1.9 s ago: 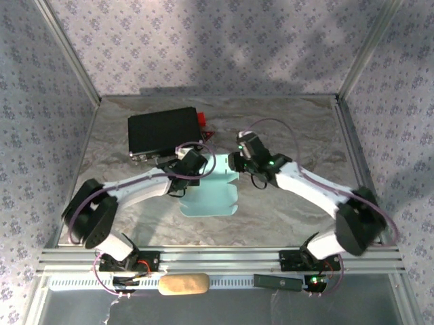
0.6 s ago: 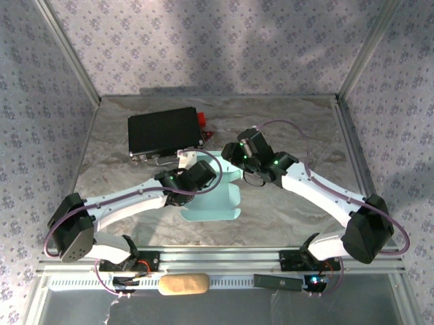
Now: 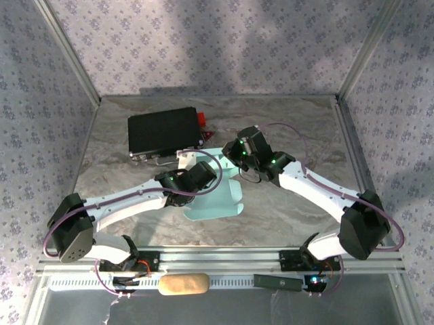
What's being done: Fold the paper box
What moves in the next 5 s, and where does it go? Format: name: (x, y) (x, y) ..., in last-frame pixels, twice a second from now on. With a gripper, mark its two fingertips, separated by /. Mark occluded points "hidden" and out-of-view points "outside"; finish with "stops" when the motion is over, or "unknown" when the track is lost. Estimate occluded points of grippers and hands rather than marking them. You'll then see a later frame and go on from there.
mint green paper box: (212, 184) (212, 186) (212, 181) (209, 175) (205, 173) (203, 174) (205, 174) (210, 174) (213, 172) (215, 170) (218, 169)
robot's left gripper: (187, 172)/(188, 172) (187, 172)/(188, 172) (190, 169)/(191, 169) (191, 158)/(192, 158) (192, 159)/(193, 159) (191, 159)/(192, 159) (191, 160)/(192, 161) (190, 161)/(190, 162) (190, 161)/(191, 162) stops
robot's right gripper: (224, 150)/(226, 152) (237, 162)/(246, 168) (250, 164)/(257, 167) (250, 157)/(253, 158) (241, 155)/(244, 154) (233, 159)/(237, 156) (228, 158)/(234, 155) (229, 157)/(234, 155) (233, 153)/(233, 153) (231, 149)/(236, 148) (235, 146)/(237, 145)

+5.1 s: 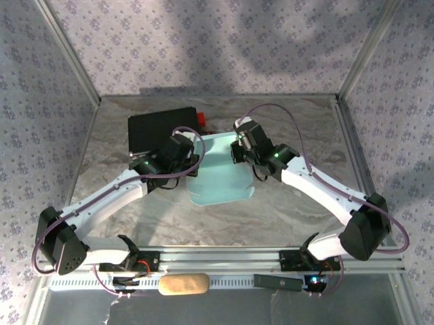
mint green paper box: (218, 169) (222, 168) (223, 168) (224, 169) (225, 168) (226, 168) (224, 175) stops
robot's right gripper: (236, 145)/(237, 145) (239, 143)/(240, 143) (240, 143)/(242, 143) (242, 144)/(244, 143) (243, 143)/(246, 142) (244, 143)/(245, 143) (239, 152)/(248, 151) (240, 160)/(250, 158) (245, 166)/(252, 164) (243, 166)/(247, 165) (242, 162)/(243, 162)

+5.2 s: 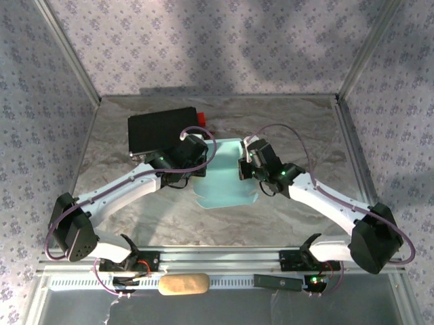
robot's right gripper: (241, 162)/(242, 162) (242, 160)/(244, 160) (242, 155)/(246, 154) (245, 153)/(246, 153) (246, 151)/(247, 151) (241, 151)/(254, 148) (243, 149)/(253, 147) (245, 149)/(249, 149) (248, 147)/(250, 147) (258, 147)/(271, 148) (245, 158)/(256, 157)

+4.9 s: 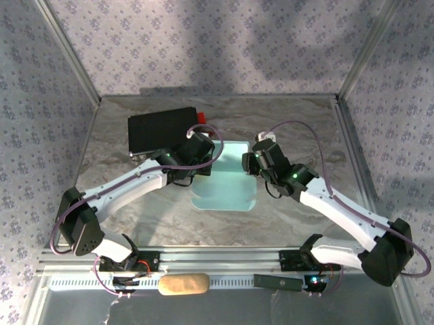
robot's left gripper: (204, 162)/(204, 162) (203, 161)/(204, 161) (206, 160)/(207, 160) (207, 159)/(209, 160) (208, 160)/(209, 160) (206, 160)/(209, 160) (198, 150)/(212, 152) (198, 155)/(209, 156) (204, 148)/(209, 149) (207, 145)/(208, 146) (203, 144)/(220, 149)
robot's right gripper: (247, 157)/(259, 157) (245, 160)/(254, 160) (250, 158)/(251, 158) (250, 160)/(252, 160) stops

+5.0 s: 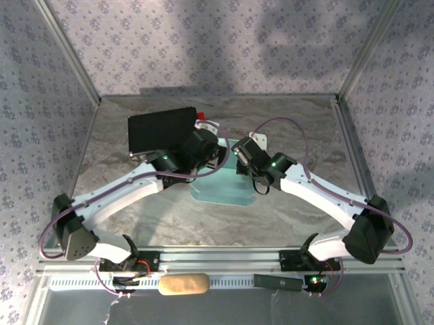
robot's left gripper: (203, 143)/(220, 148) (199, 150)/(208, 153) (199, 147)/(206, 149) (201, 148)/(204, 149) (201, 150)/(202, 150) (203, 147)/(203, 147) (201, 144)/(204, 144) (203, 143)/(204, 143) (199, 143)/(204, 144) (199, 141)/(200, 141) (192, 139)/(206, 141)

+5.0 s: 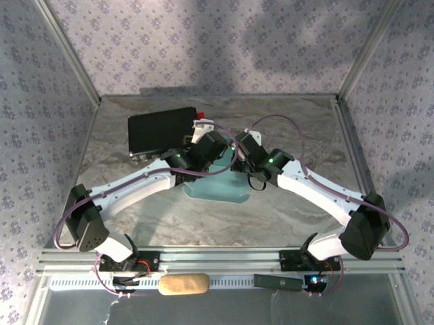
mint green paper box: (218, 170) (218, 170) (217, 169) (217, 168) (218, 167) (218, 167) (224, 166) (230, 166) (235, 166) (234, 167) (232, 170)
robot's left gripper: (192, 139)/(205, 141) (193, 138)/(208, 141) (192, 140)/(202, 142) (197, 140)/(198, 140) (198, 134)/(199, 134) (187, 134)/(203, 136) (189, 137)/(206, 139) (173, 163)/(186, 161) (199, 176)/(213, 173) (210, 177)/(213, 177) (208, 175)/(208, 175)
robot's right gripper: (239, 159)/(241, 159) (240, 160)/(241, 160) (240, 159)/(241, 159) (239, 158)/(240, 158) (238, 154)/(240, 155) (240, 157)/(241, 157) (240, 158)/(241, 158) (251, 168)/(252, 169) (254, 173)/(255, 174) (254, 174)/(255, 175) (248, 168)/(260, 181)

